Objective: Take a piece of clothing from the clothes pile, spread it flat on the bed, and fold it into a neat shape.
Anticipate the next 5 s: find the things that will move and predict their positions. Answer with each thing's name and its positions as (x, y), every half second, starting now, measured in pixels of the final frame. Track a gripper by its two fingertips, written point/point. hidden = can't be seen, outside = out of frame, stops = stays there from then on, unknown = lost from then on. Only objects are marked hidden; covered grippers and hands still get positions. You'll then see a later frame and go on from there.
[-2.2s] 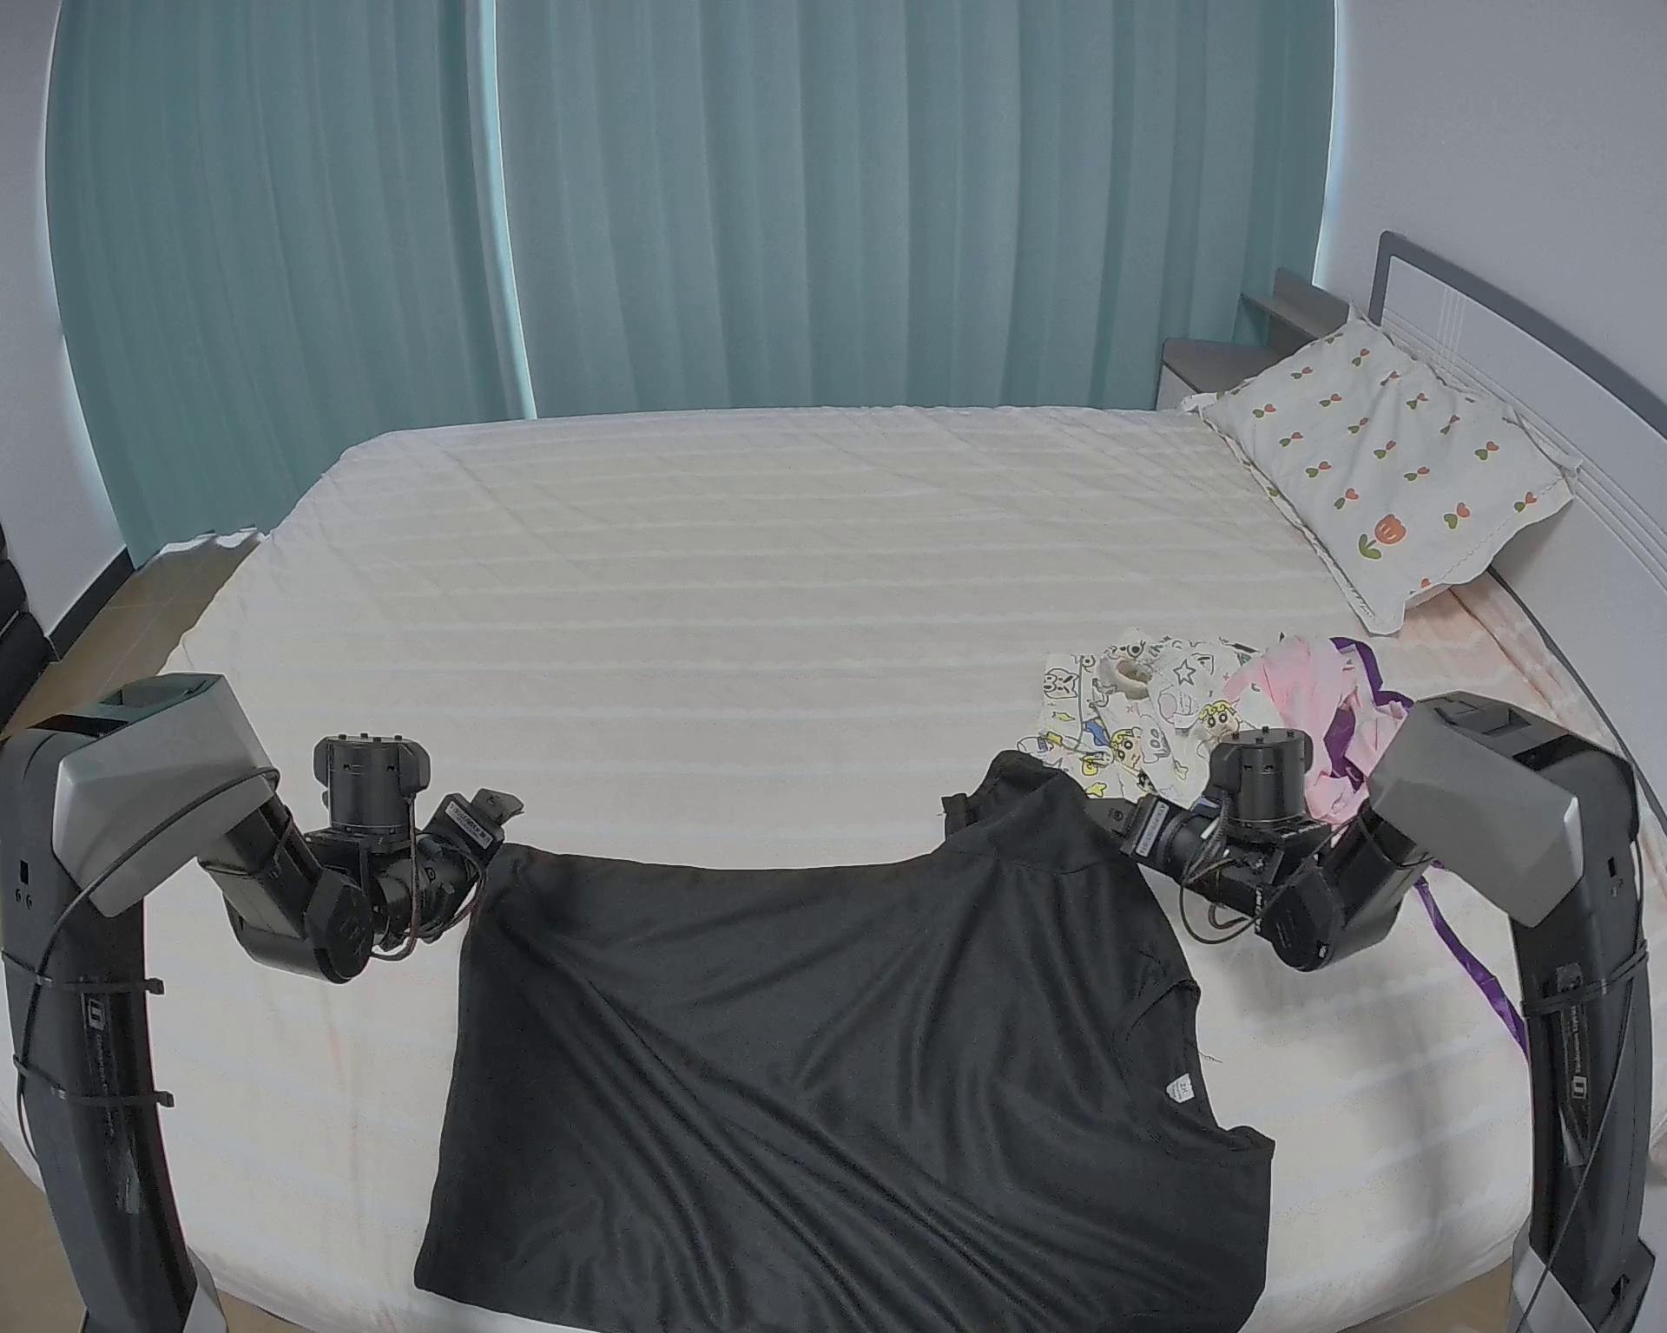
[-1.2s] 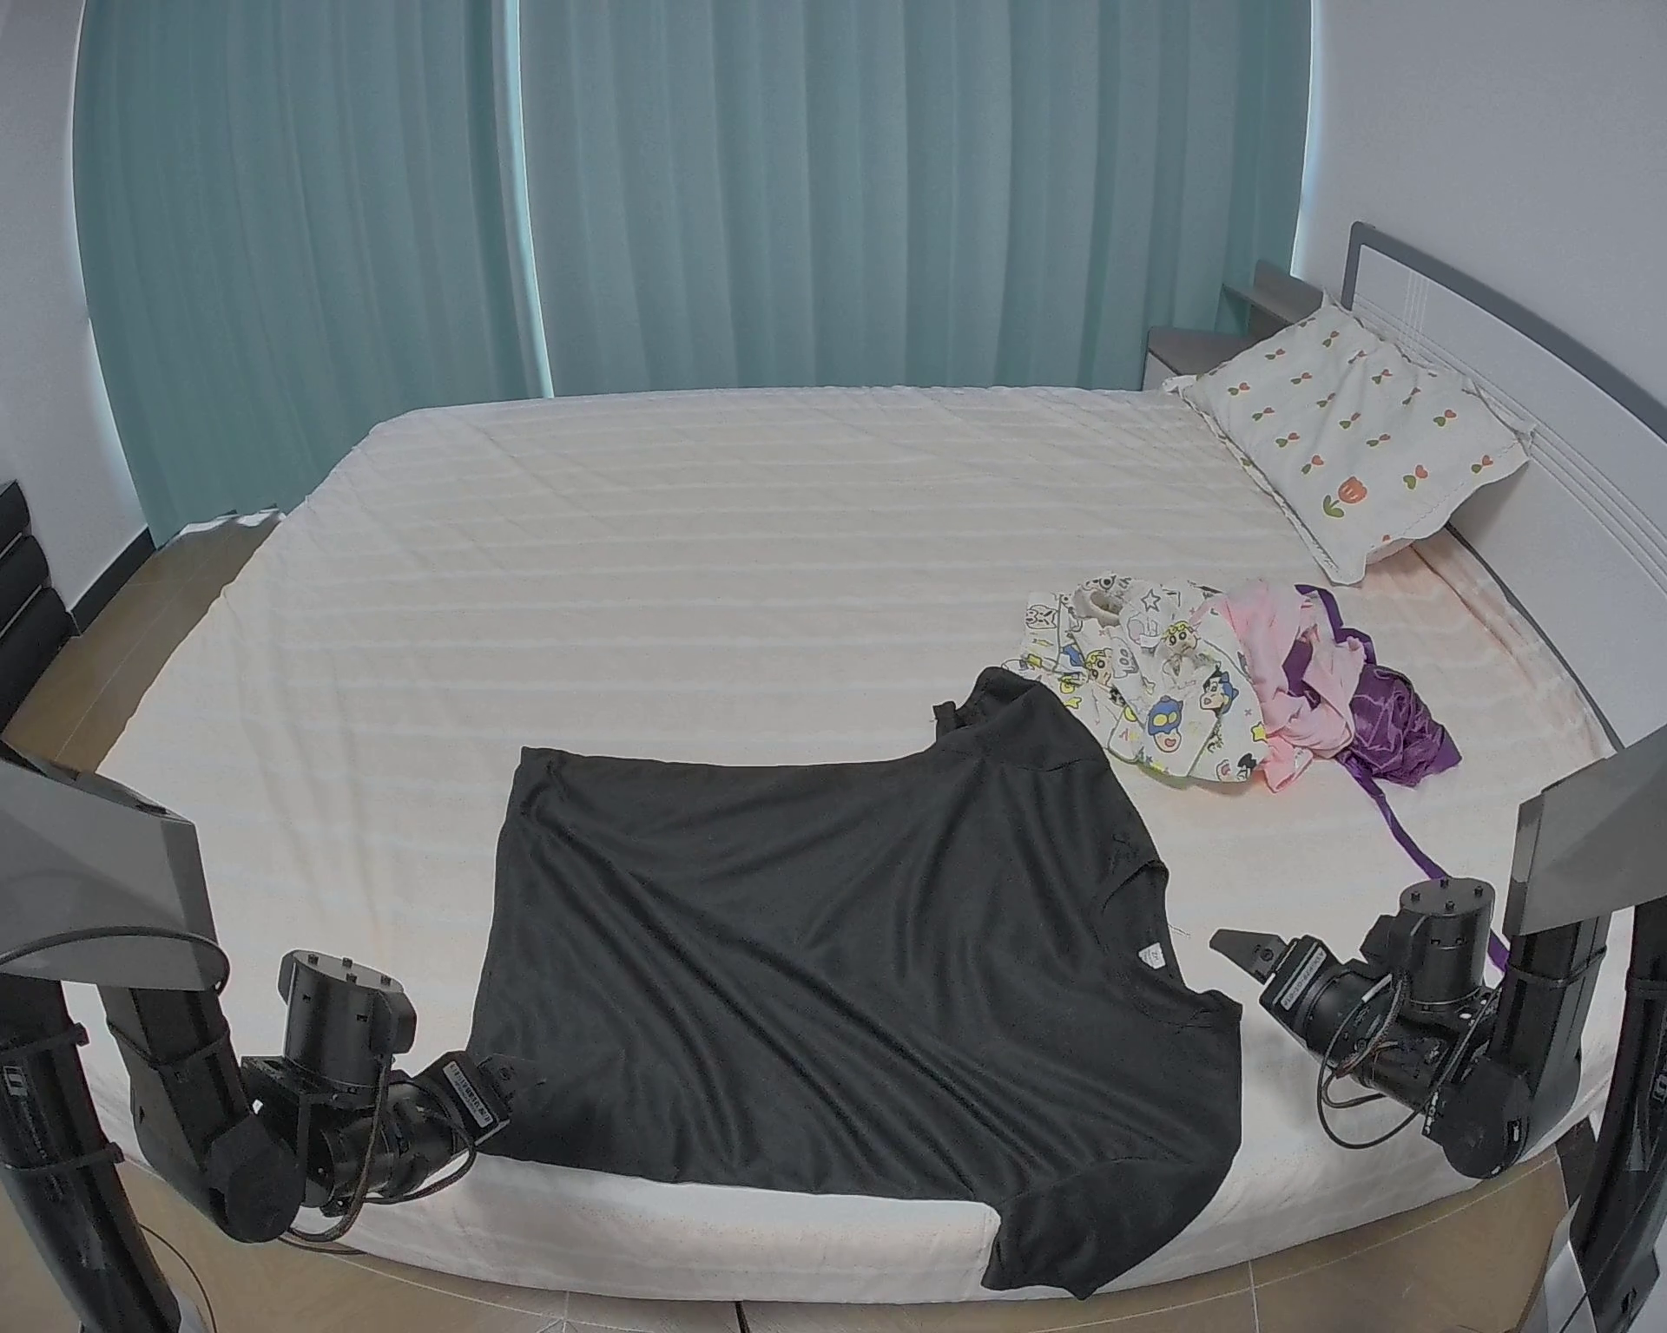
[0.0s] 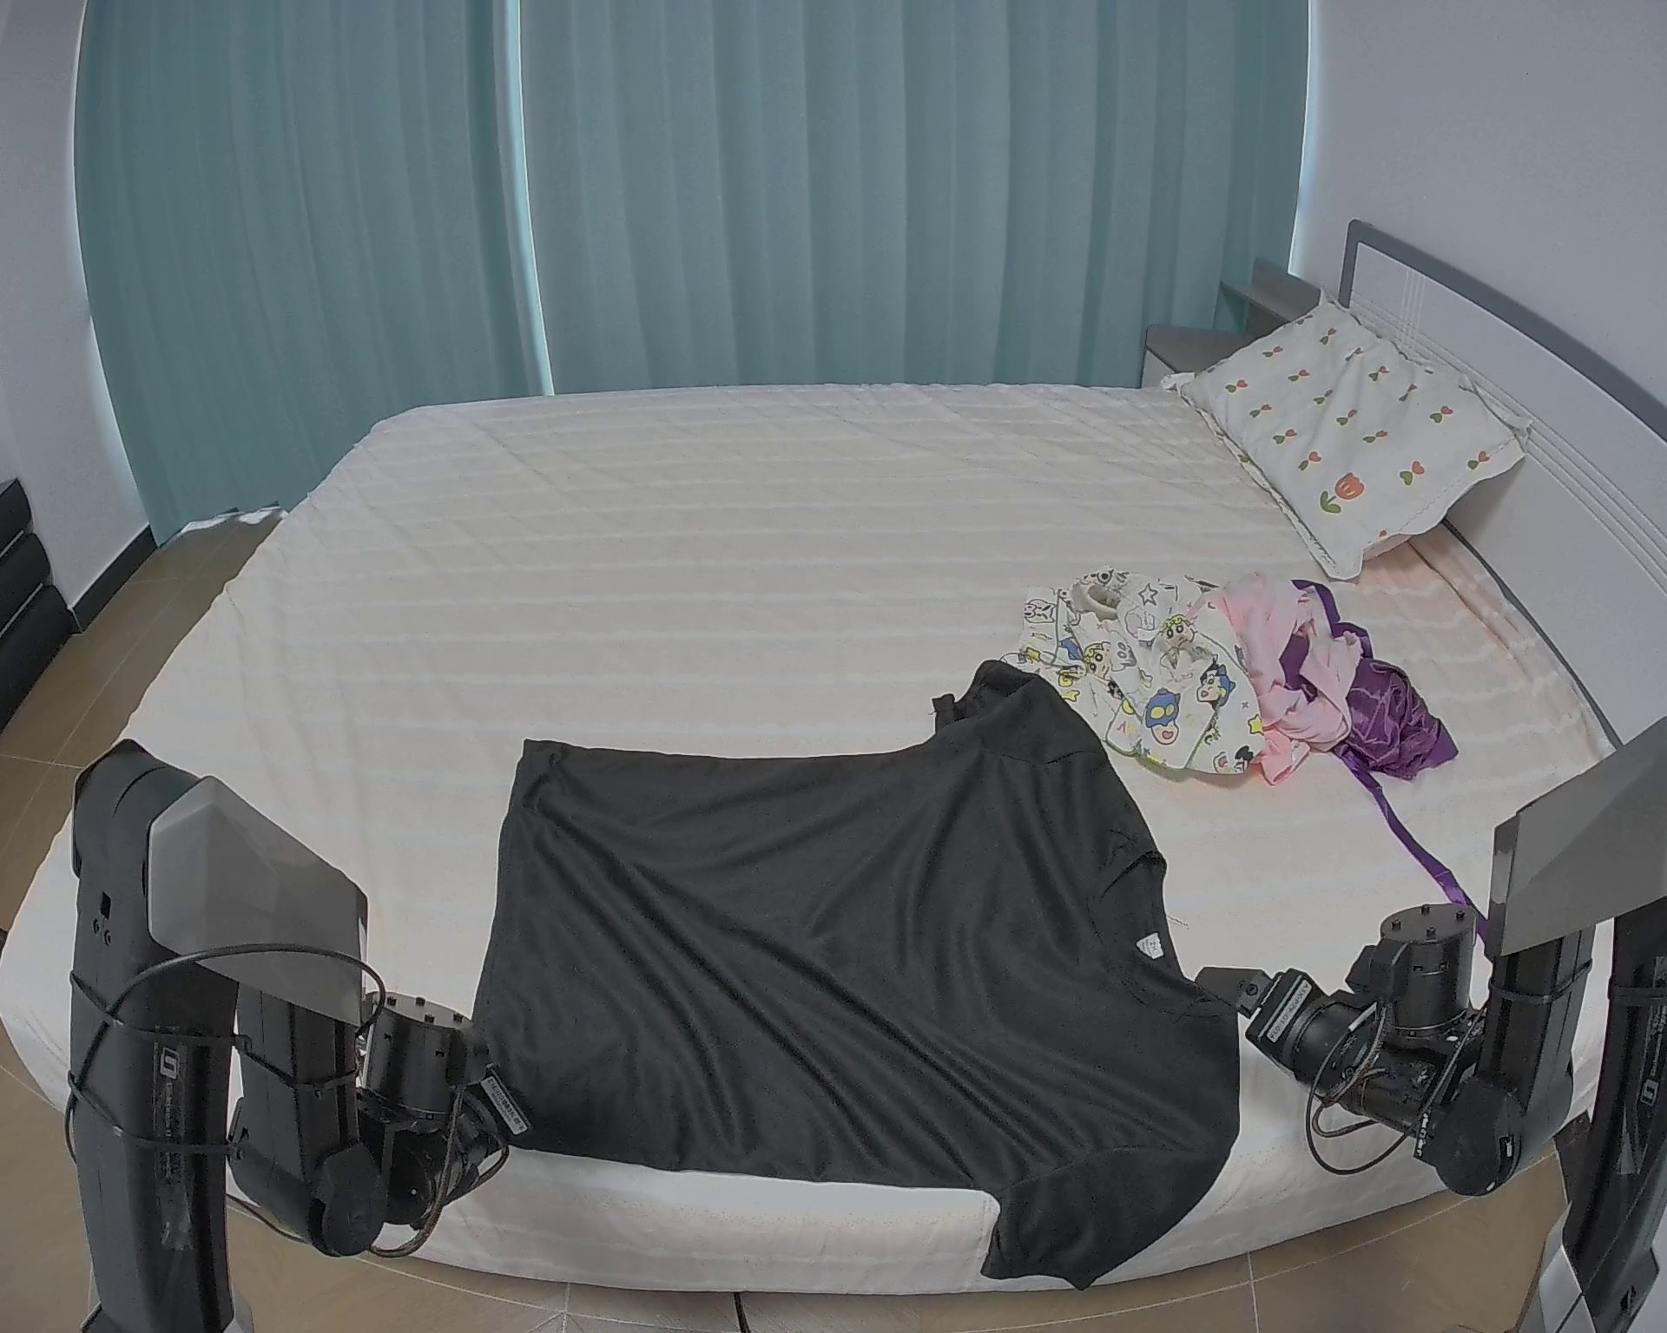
robot's left gripper: (467, 1113)/(506, 1092) (439, 1179)/(446, 1177) (429, 1180)/(435, 1179) (436, 1181)/(442, 1180) (439, 1140)/(445, 1138) (448, 1154)/(454, 1152) stops
robot's right gripper: (1205, 974)/(1270, 1035) (1208, 986)/(1276, 1044) (1184, 1015)/(1263, 1053) (1169, 1013)/(1227, 1034) (1195, 892)/(1200, 894) (1145, 813)/(1217, 841) (1179, 942)/(1252, 982) (1129, 1097)/(1209, 1130) (1093, 1165)/(1186, 1184) (1075, 1158)/(1170, 1175) (1130, 1166)/(1135, 1168)

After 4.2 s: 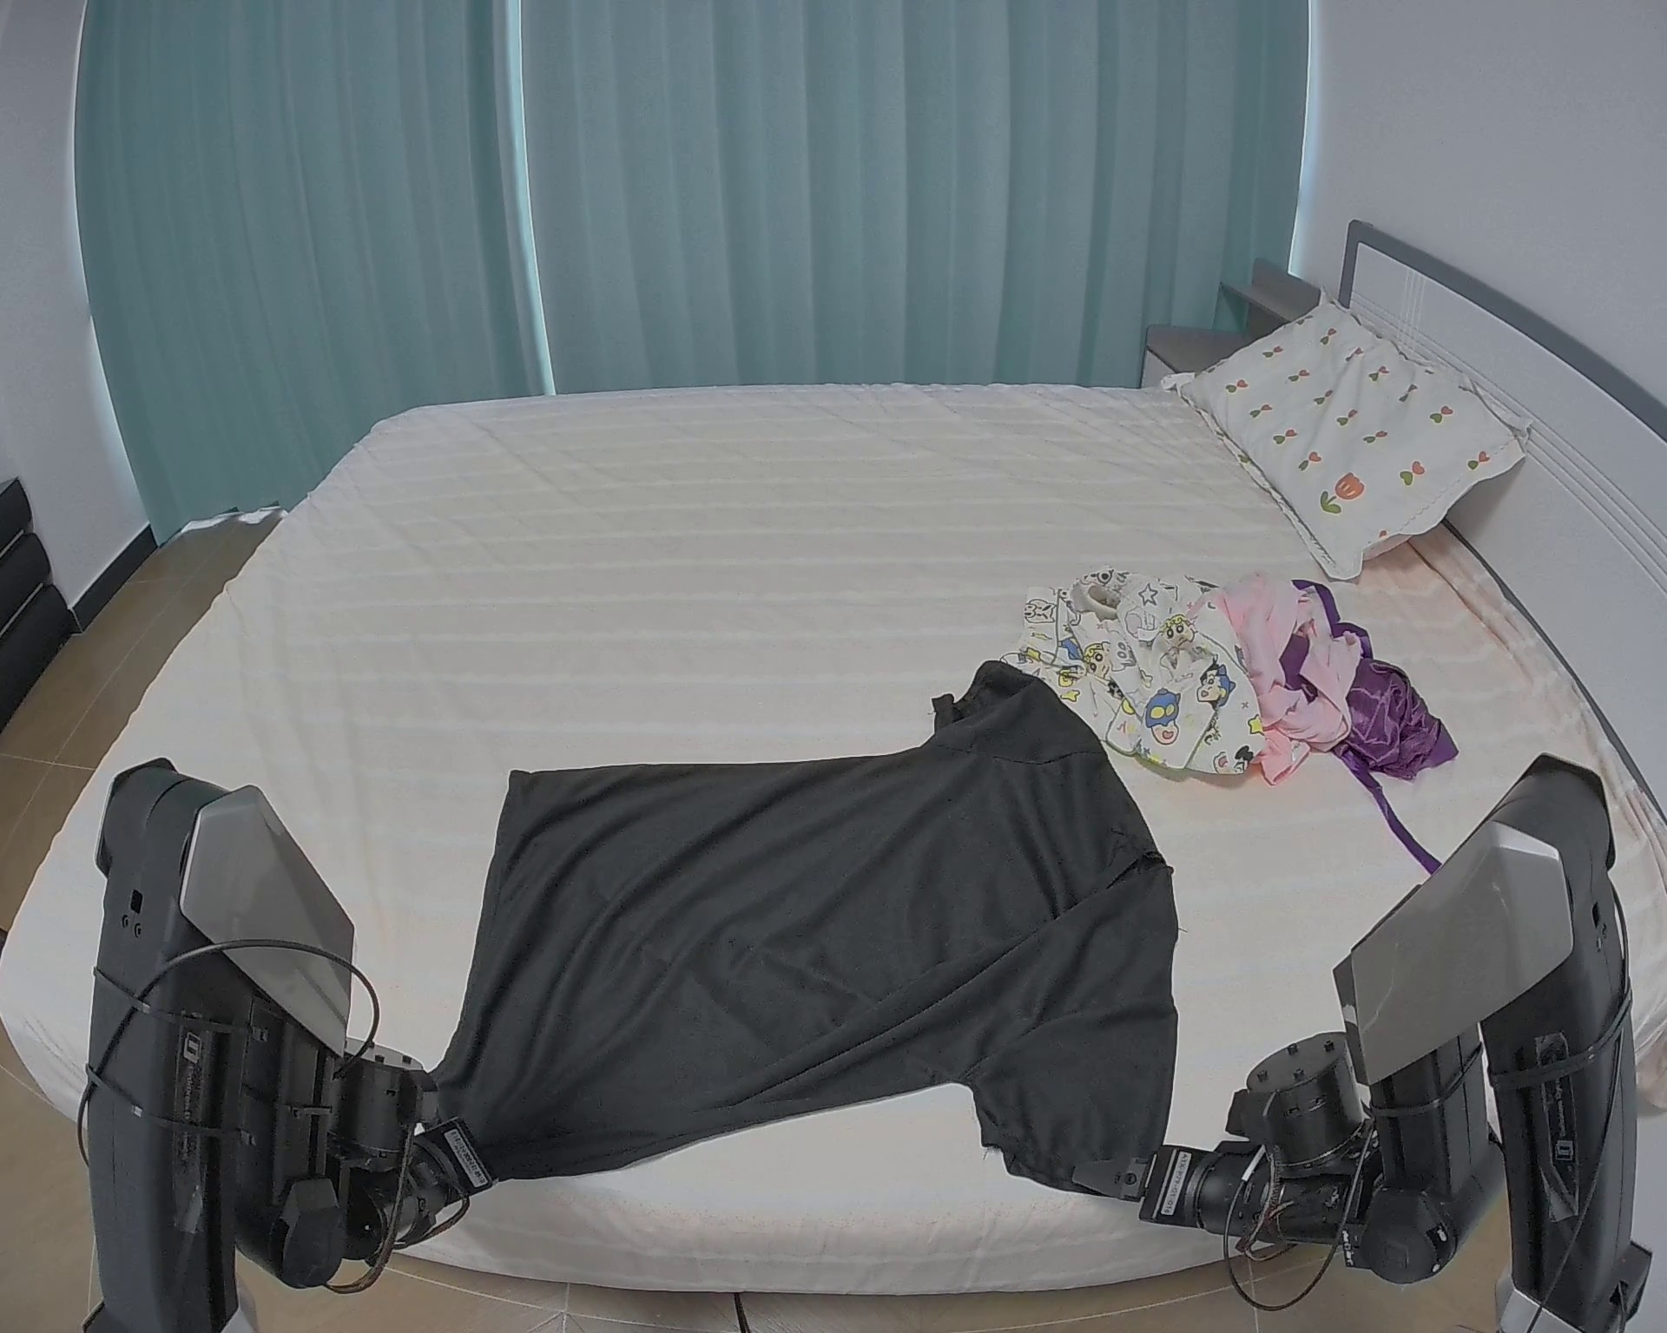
black T-shirt: (833, 940) (835, 941) (837, 942) (839, 942) (841, 943) (841, 971) (839, 992) (838, 989) (837, 967) stops
robot's left gripper: (449, 1157)/(455, 1155) (449, 1157)/(455, 1154) (449, 1158)/(455, 1155) (434, 1103)/(440, 1100) (410, 1076)/(416, 1073) (395, 1143)/(401, 1141) (388, 1194)/(395, 1194) (384, 1165)/(391, 1164) (402, 1095)/(409, 1093) (427, 1038)/(434, 1035) (444, 1012)/(449, 1009)
robot's right gripper: (1085, 1171)/(1178, 1188) (1086, 1161)/(1158, 1174) (1142, 1162)/(1147, 1163) (1206, 1119)/(1211, 1120) (1254, 1087)/(1259, 1087) (1282, 1140)/(1288, 1139) (1294, 1180)/(1300, 1178) (1310, 1130)/(1315, 1128) (1286, 1024)/(1292, 1023) (1243, 969)/(1248, 969) (1234, 956)/(1239, 957)

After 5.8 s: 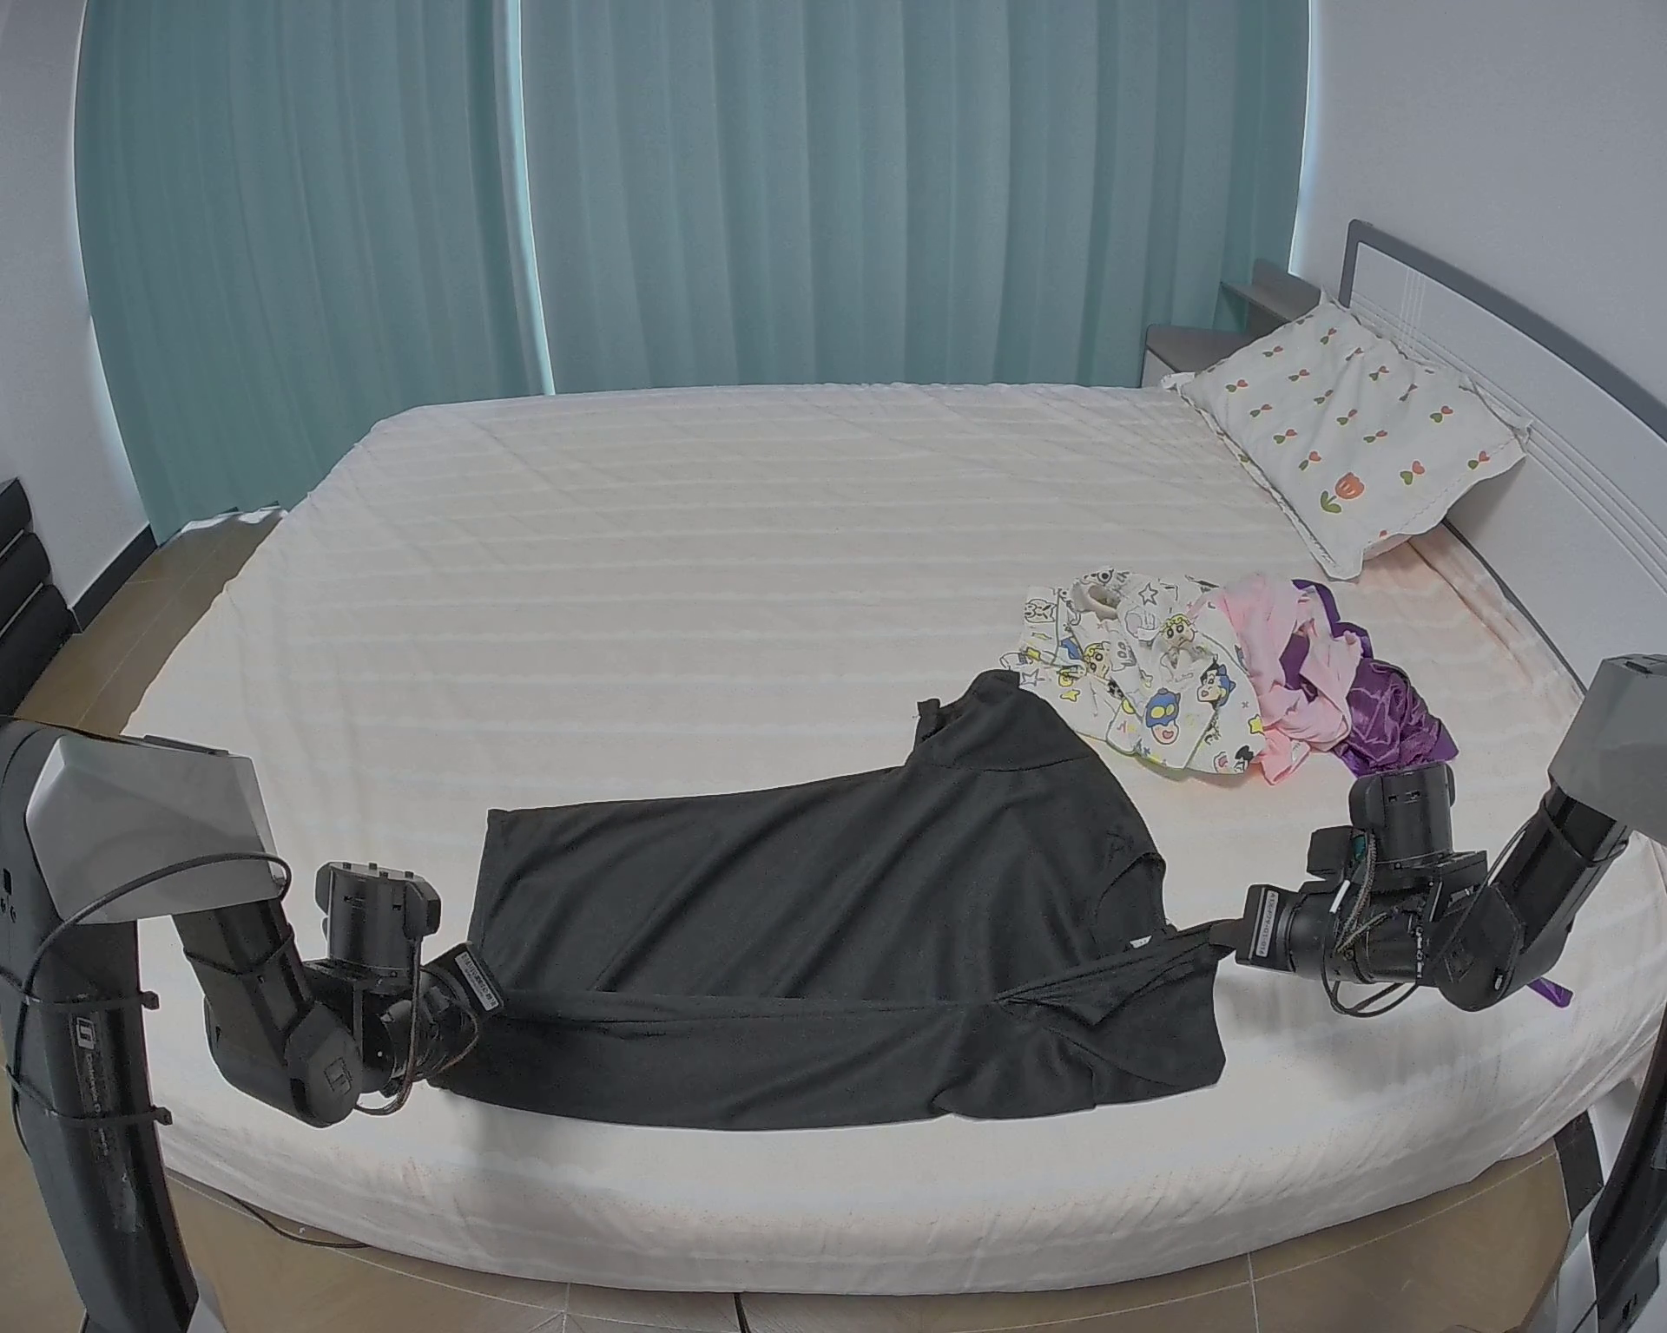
robot's left gripper: (463, 989)/(468, 985) (415, 996)/(495, 932) (405, 992)/(459, 903) (439, 1020)/(490, 928) (438, 1022)/(488, 930) (438, 1024)/(488, 932) (438, 1027)/(488, 936) (438, 1028)/(489, 937) (439, 1031)/(490, 940) (430, 1014)/(498, 940) (448, 998)/(528, 941)
robot's right gripper: (1215, 931)/(1222, 933) (1171, 901)/(1245, 955) (1126, 904)/(1196, 979) (1091, 920)/(1164, 991) (1065, 938)/(1143, 998) (1120, 975)/(1125, 978) (1128, 987)/(1133, 991) (1093, 1069)/(1186, 1112) (1114, 979)/(1206, 1027) (1115, 967)/(1199, 997) (1121, 965)/(1196, 993)

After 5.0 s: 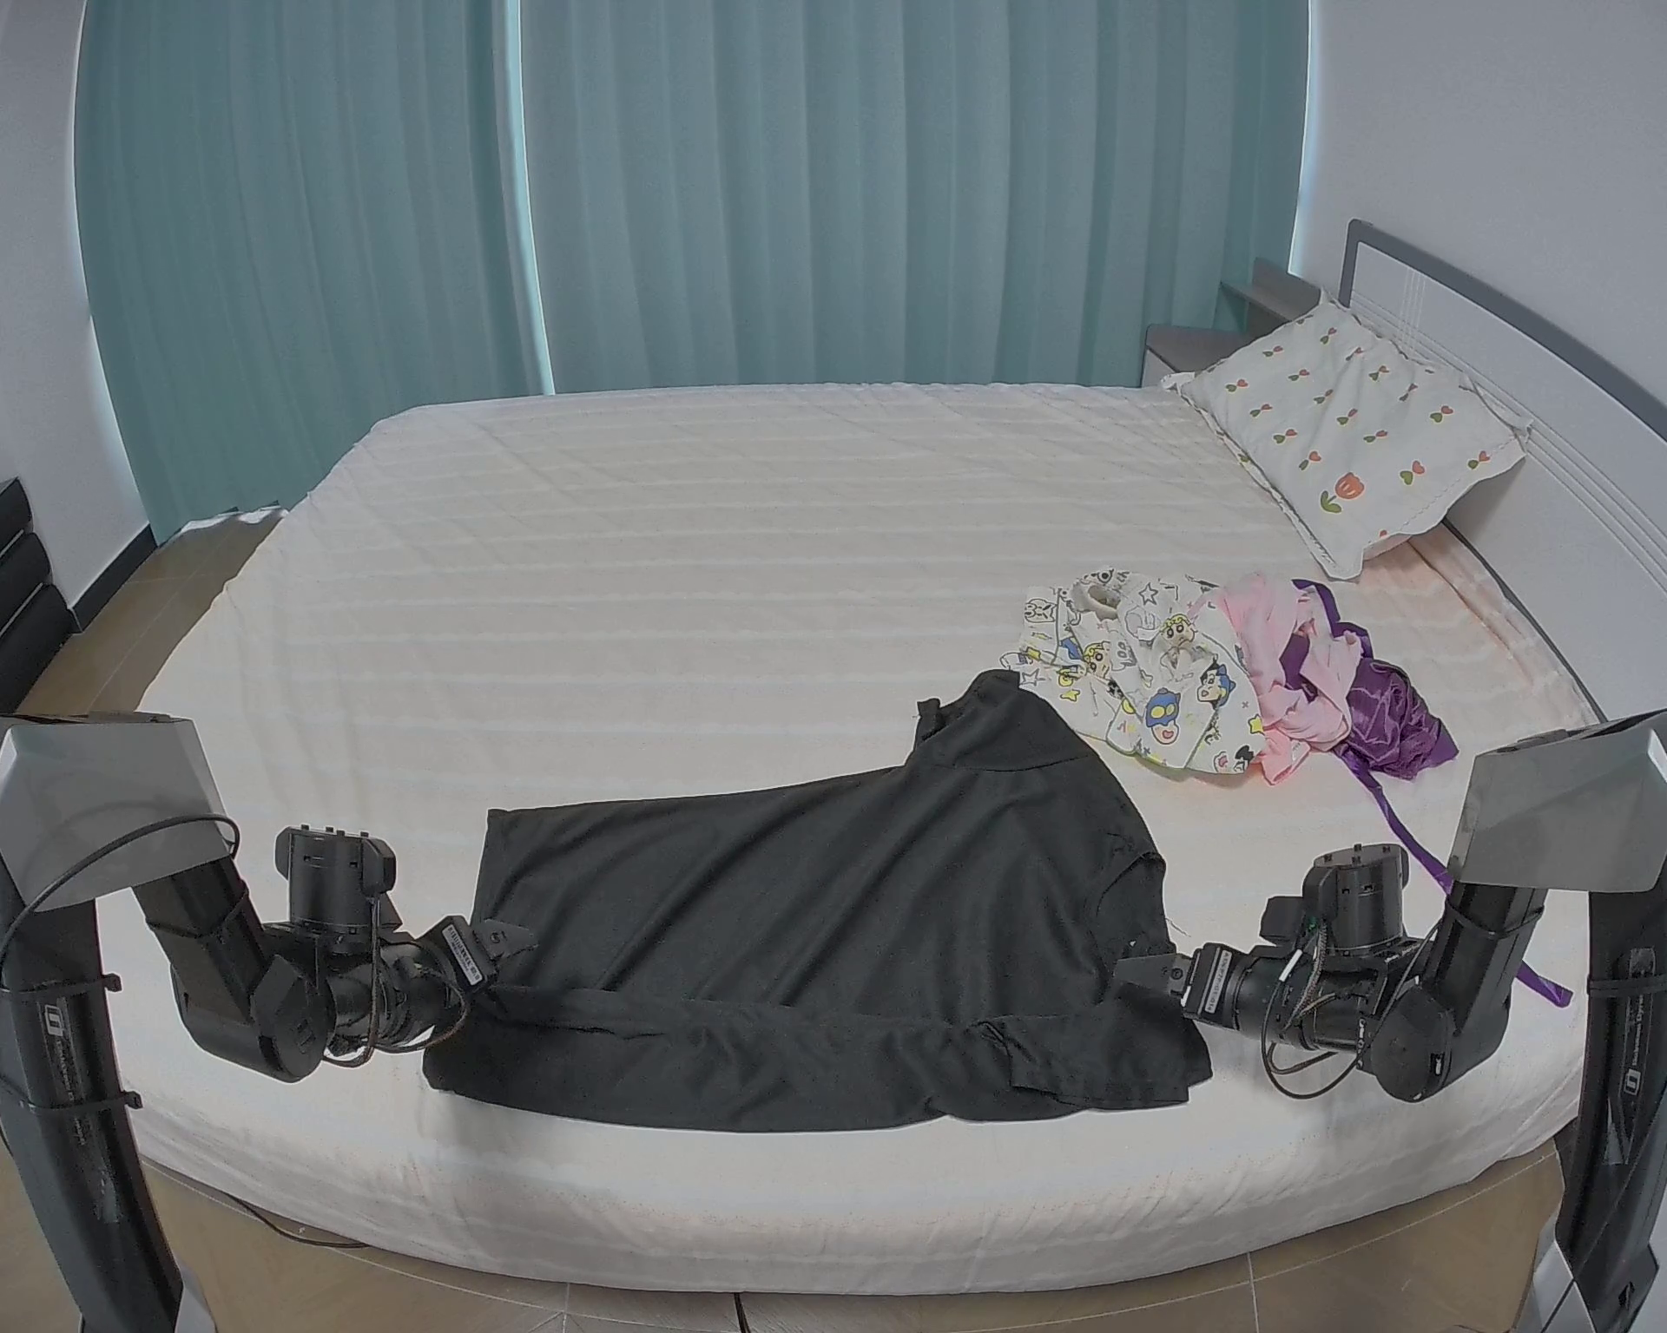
robot's left gripper: (448, 998)/(528, 941) (470, 981)/(475, 978) (456, 971)/(460, 967) (448, 966)/(452, 962) (448, 967)/(452, 962) (447, 967)/(451, 962) (432, 993)/(437, 989) (419, 1049)/(424, 1045) stops
robot's right gripper: (1121, 965)/(1196, 993) (1116, 987)/(1192, 1013) (1104, 975)/(1175, 994) (1111, 958)/(1181, 972) (1115, 1002)/(1182, 1004) (1162, 1005)/(1166, 1005) (1184, 988)/(1188, 988) (1193, 995)/(1197, 995) (1148, 1016)/(1205, 1012) (1146, 980)/(1205, 976) (1141, 989)/(1176, 985)

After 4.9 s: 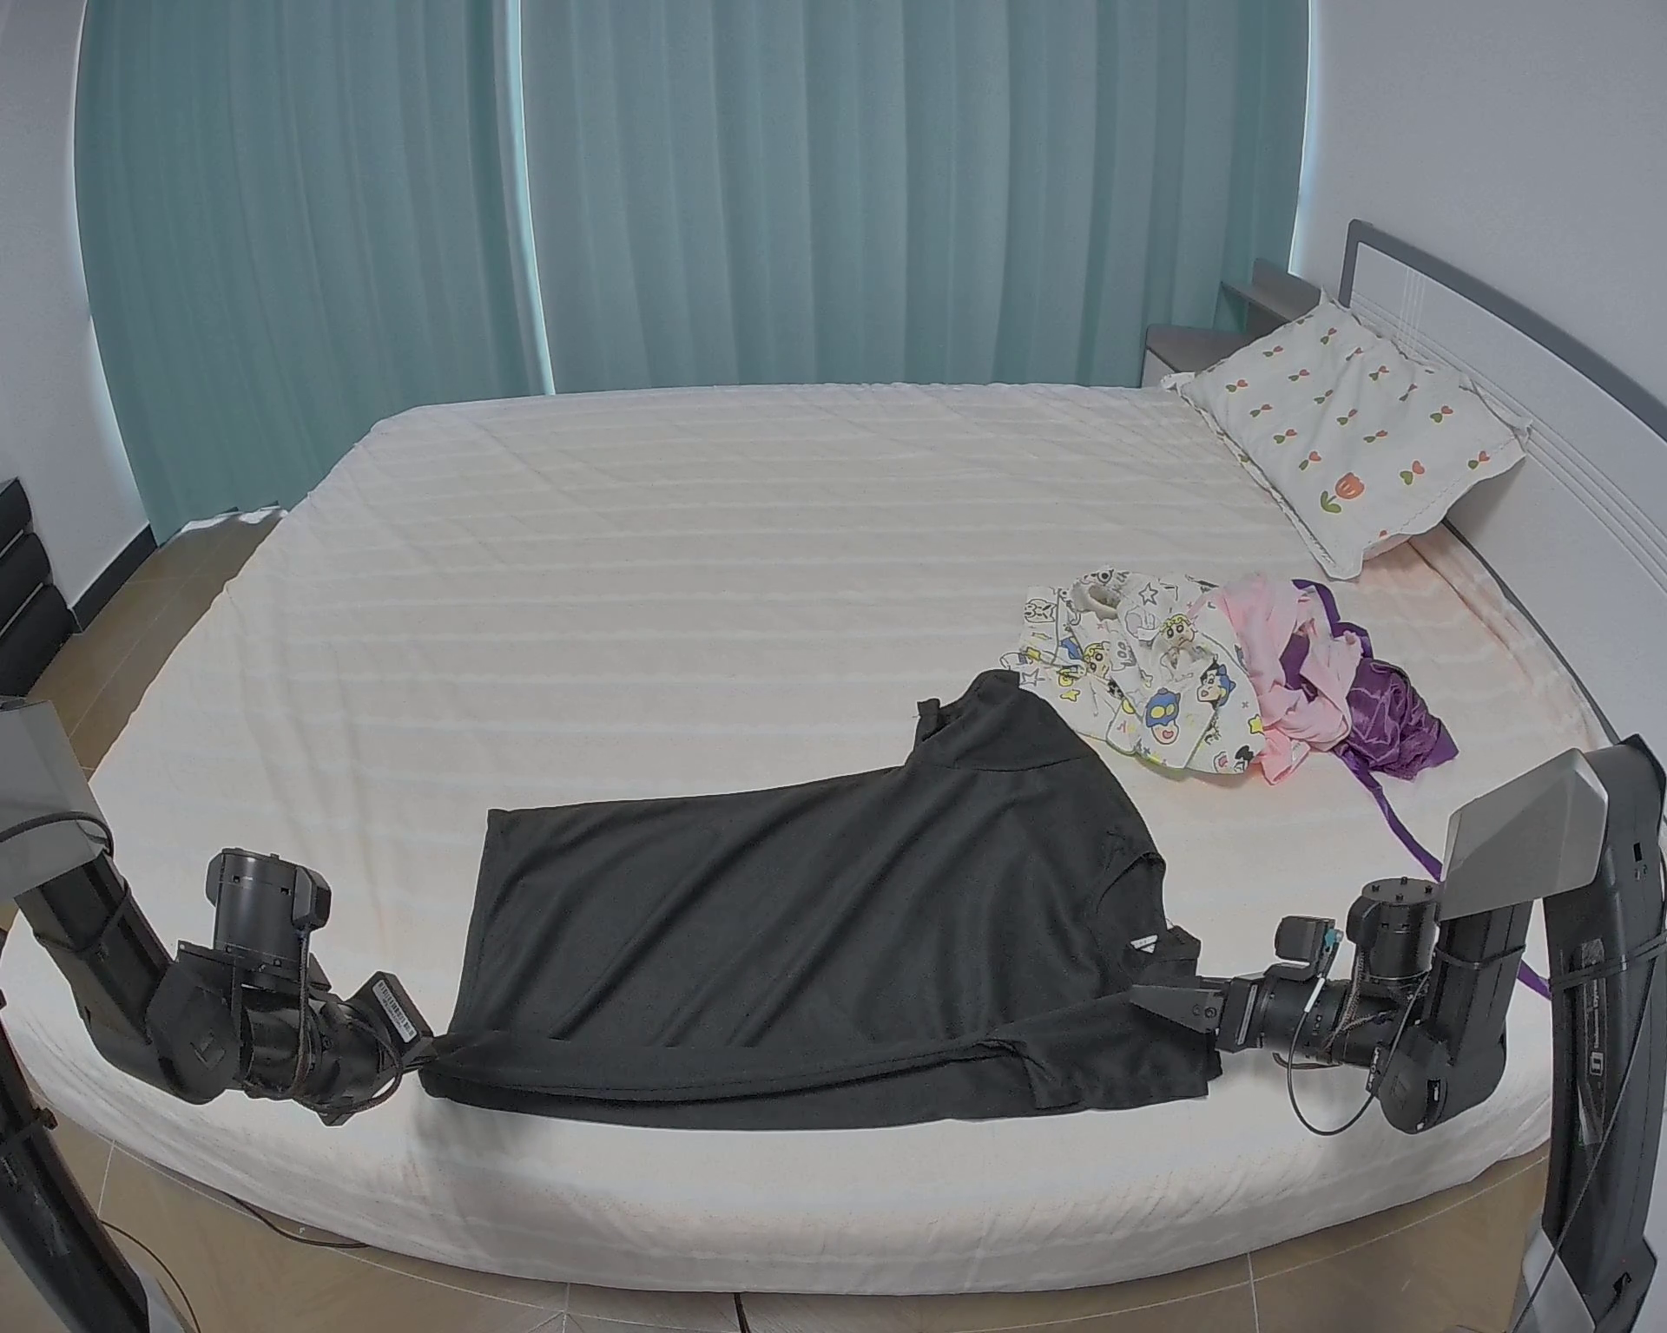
black T-shirt: (833, 948) (835, 948) (833, 941) (831, 936) (830, 934) (828, 932) (828, 932) (829, 940) (831, 979) (831, 987) (801, 985)
robot's left gripper: (425, 1057)/(429, 1053) (416, 1050)/(421, 1046) (401, 1013)/(405, 1008) (403, 987)/(407, 982) (419, 981)/(423, 977) (409, 1020)/(476, 953) (391, 1010)/(461, 931) (401, 1023)/(465, 937) (402, 1030)/(466, 944) stops
robot's right gripper: (1135, 987)/(1188, 981) (1183, 986)/(1187, 985) (1198, 952)/(1201, 952) (1183, 931)/(1186, 931) (1179, 930)/(1182, 930) (1158, 931)/(1220, 931) (1226, 877)/(1285, 908) (1250, 866)/(1299, 919) (1240, 884)/(1289, 936) (1229, 894)/(1281, 945) (1228, 896)/(1279, 947)

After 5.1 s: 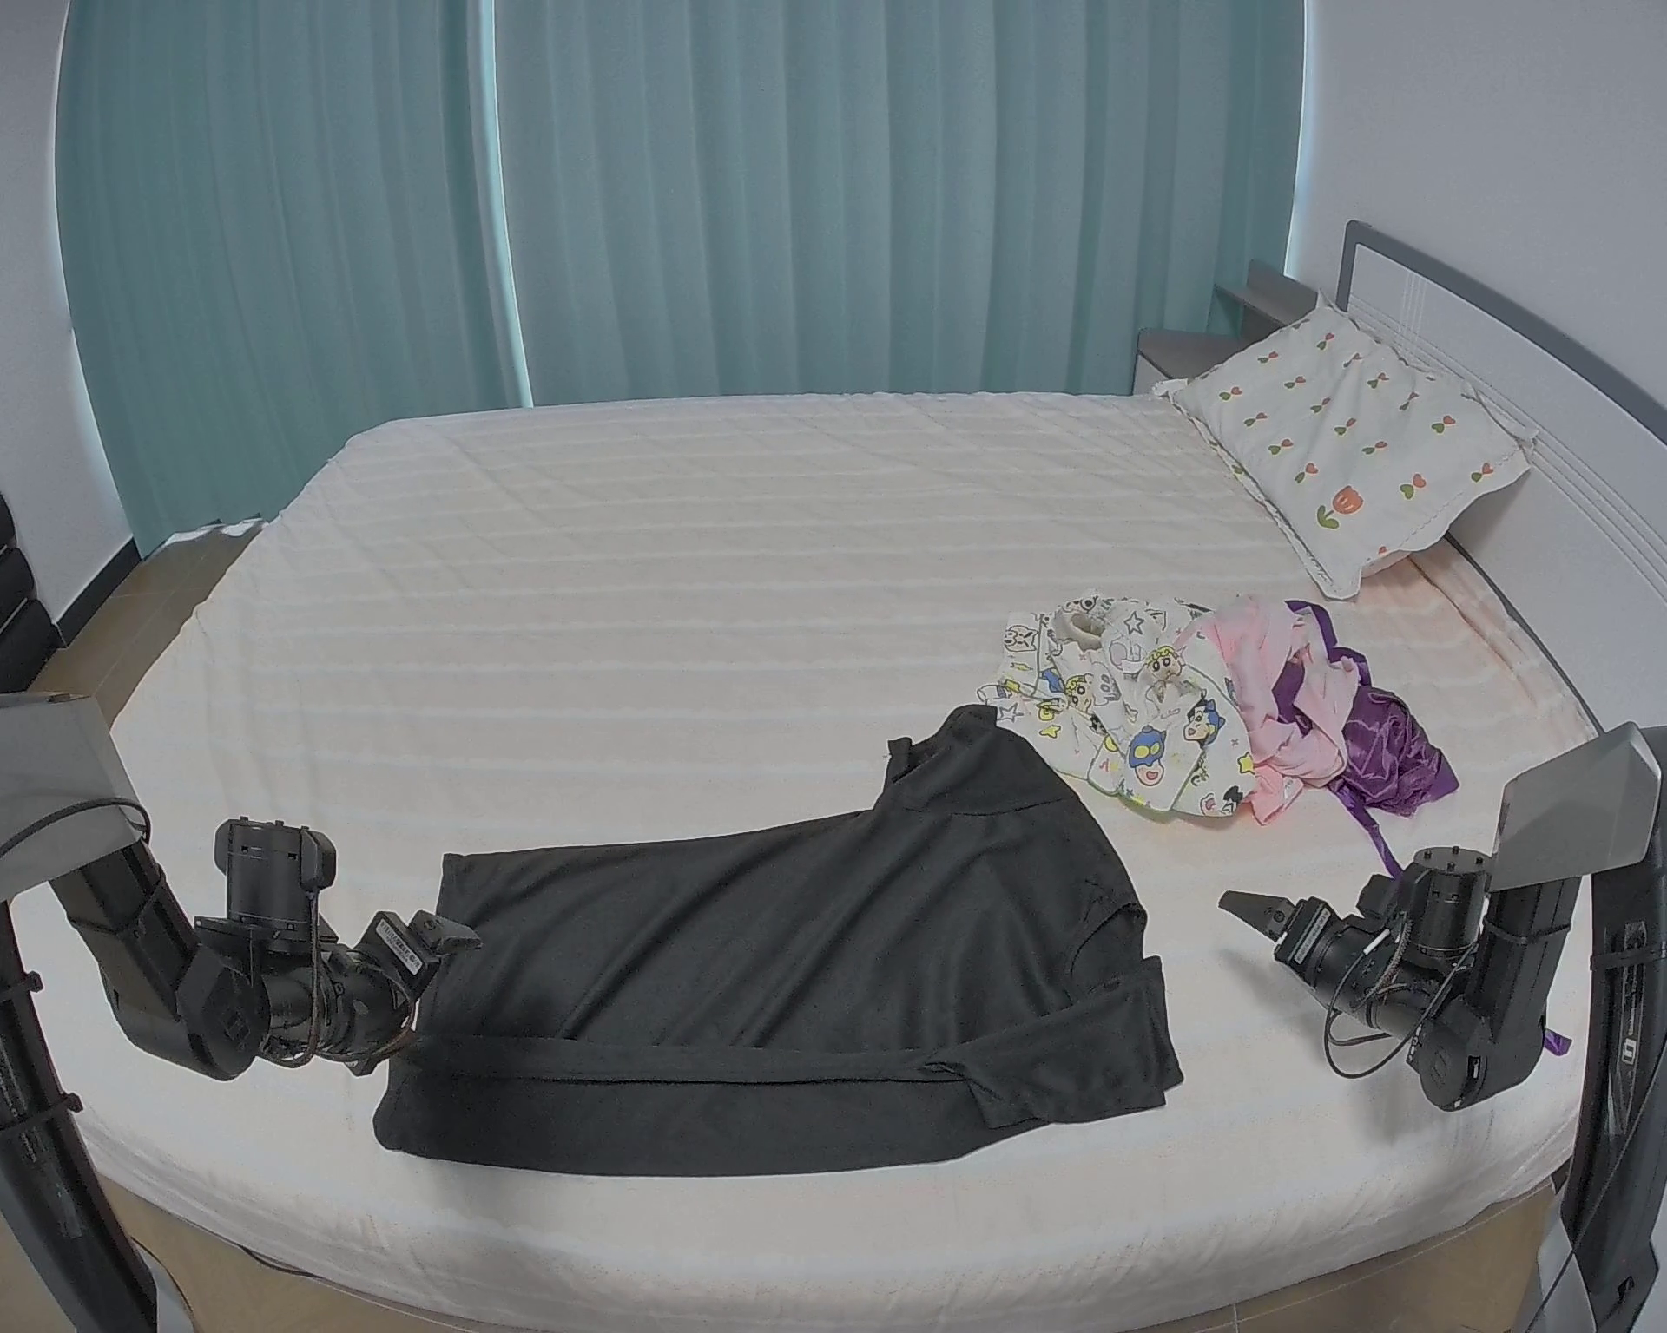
black T-shirt: (794, 984) (793, 988) (791, 992) (792, 998) (805, 1016) (818, 1033) (830, 1048) (843, 1057) (855, 1066) stops
robot's left gripper: (412, 1031)/(472, 941) (409, 996)/(468, 906) (399, 969)/(464, 887) (406, 1005)/(471, 924) (404, 1001)/(468, 920) (402, 1001)/(466, 919) (403, 997)/(466, 915) (403, 999)/(465, 916) (418, 978)/(482, 896) (448, 963)/(528, 906) (461, 949)/(543, 899)
robot's right gripper: (1226, 897)/(1278, 948) (1214, 911)/(1268, 960) (1210, 918)/(1264, 967) (1202, 924)/(1258, 972) stops

